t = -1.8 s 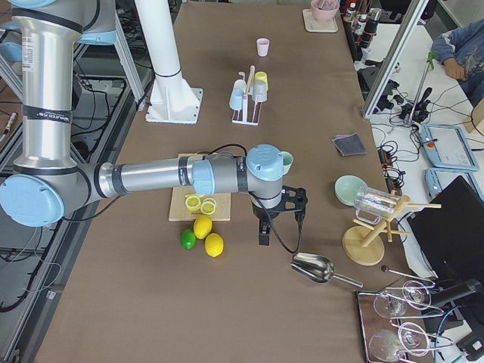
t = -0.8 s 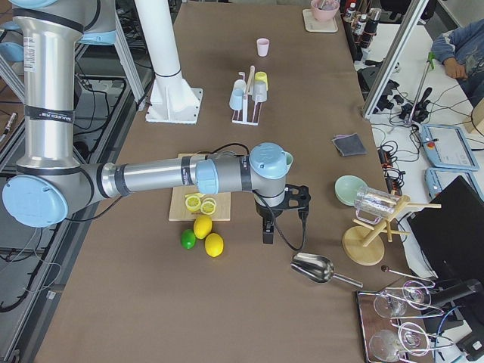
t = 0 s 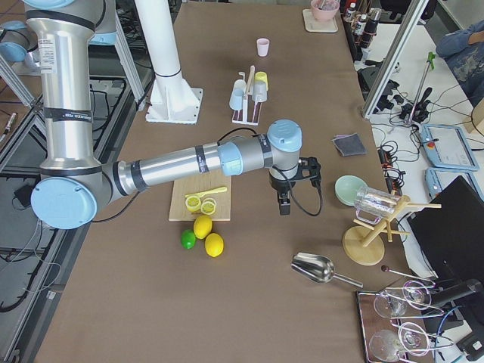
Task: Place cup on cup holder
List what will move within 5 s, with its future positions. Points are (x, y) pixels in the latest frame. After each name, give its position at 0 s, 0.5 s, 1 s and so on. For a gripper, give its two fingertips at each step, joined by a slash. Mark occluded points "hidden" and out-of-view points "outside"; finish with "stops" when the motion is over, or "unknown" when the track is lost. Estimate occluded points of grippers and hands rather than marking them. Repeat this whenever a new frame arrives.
robot's left gripper: outside outside outside outside outside outside/(270, 1) outside/(281, 7) (285, 3)/(283, 11) (285, 9)/(285, 16) (285, 23)/(285, 30) (281, 32)/(280, 40)
robot's right gripper: (280, 189)/(283, 212) (285, 166)/(293, 184) (293, 152)/(303, 167) (299, 142)/(312, 155) (291, 142)/(307, 152) (281, 147)/(298, 155) (275, 154)/(292, 160) (270, 161)/(288, 167) (270, 165)/(288, 171) (270, 168)/(288, 174) (269, 171)/(287, 177)

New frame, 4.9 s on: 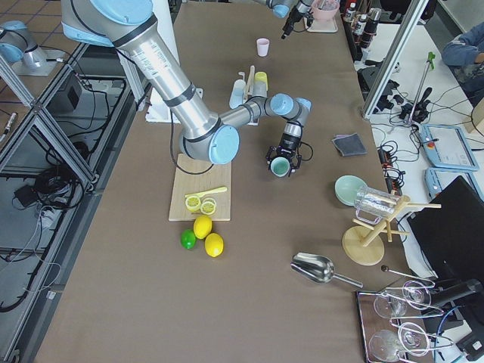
mint green cup: (281, 166) (279, 167) (282, 165) (284, 163) (286, 160) (288, 156) (289, 151) (290, 143) (290, 130) (290, 117) hidden
robot's left gripper: (282, 31)/(281, 38) (278, 34)/(275, 41) (277, 34)/(273, 42) (273, 40)/(269, 47) (272, 44)/(268, 51) (272, 45)/(268, 53) (271, 46)/(267, 53) (269, 47)/(265, 54) stops
robot's right gripper: (269, 170)/(287, 177) (270, 173)/(285, 178) (274, 174)/(288, 179) (281, 168)/(296, 175) (277, 162)/(292, 168) (274, 158)/(290, 163) (281, 153)/(297, 157) (283, 147)/(298, 151) (283, 132)/(298, 135) (284, 113)/(299, 117) (288, 102)/(302, 107)

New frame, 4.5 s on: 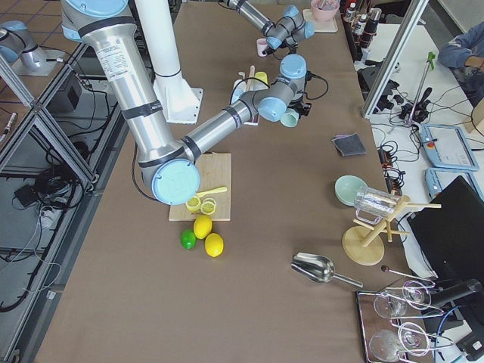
mint green cup: (290, 117) hidden hidden hidden hidden hidden hidden hidden (259, 97) (258, 99) (258, 101)
pink cup: (262, 47) (262, 47) (262, 47) (262, 47) (261, 44) (263, 41) (271, 36) (279, 31) (286, 28) (290, 28) (293, 27)
robot's left gripper: (267, 46)/(262, 53) (266, 47)/(261, 53) (265, 47)/(260, 54) (264, 48)/(258, 54) (261, 48)/(257, 53) (263, 40)/(258, 45) (270, 31)/(264, 36) (281, 25)/(275, 30) (292, 31)/(285, 35) (299, 34)/(292, 38) (300, 29)/(293, 30)
robot's right gripper: (284, 113)/(299, 116) (288, 102)/(302, 107) (281, 84)/(294, 91) (272, 68)/(283, 77) (271, 71)/(282, 78) (264, 74)/(275, 81) (261, 78)/(272, 84) (261, 79)/(272, 85) (260, 78)/(271, 84) stops

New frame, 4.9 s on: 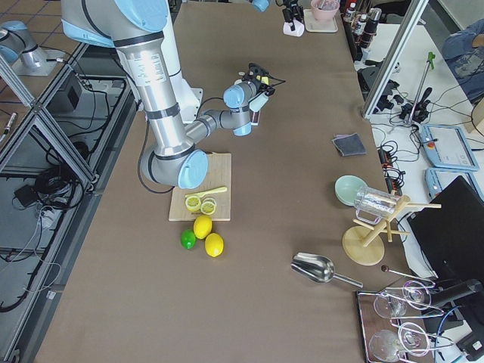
pink cup: (293, 28) (289, 21) (277, 26) (261, 39) (245, 52) (241, 57) (240, 60) (242, 62) (243, 64) (243, 68) (242, 73)
robot's left gripper: (300, 30)/(293, 32) (297, 21)/(289, 20) (289, 23)/(279, 22) (272, 30)/(261, 31) (253, 47)/(243, 51) (248, 55)/(238, 60) (248, 57)/(238, 62) (249, 59)/(239, 64) (251, 60)/(242, 65) (252, 63)/(242, 69) (252, 67)/(242, 73)
robot's right gripper: (257, 76)/(272, 85) (258, 76)/(273, 85) (259, 69)/(275, 78) (258, 73)/(272, 83) (270, 92)/(283, 105) (291, 121)/(299, 139) (285, 167)/(286, 188) (264, 213)/(261, 237) (252, 226)/(249, 252) (245, 233)/(245, 259) (246, 236)/(246, 263)

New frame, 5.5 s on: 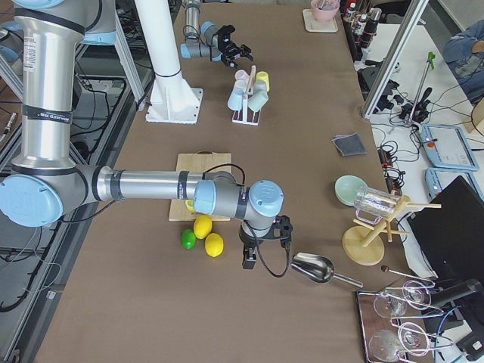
robot's left gripper: (252, 61)/(239, 68) (251, 47)/(236, 54) (261, 47)/(247, 54) (286, 44)/(272, 51) (301, 31)/(291, 40) (295, 23)/(290, 32) (285, 15)/(284, 24) (273, 7)/(274, 14) outside/(265, 0) outside outside
robot's right gripper: (246, 237)/(246, 263) (246, 237)/(246, 263) (247, 236)/(247, 262) (247, 235)/(247, 261) (248, 234)/(248, 261) (249, 233)/(249, 259) (249, 233)/(250, 259) (251, 231)/(252, 258) (254, 230)/(255, 256) (258, 228)/(260, 254) (262, 228)/(265, 253)

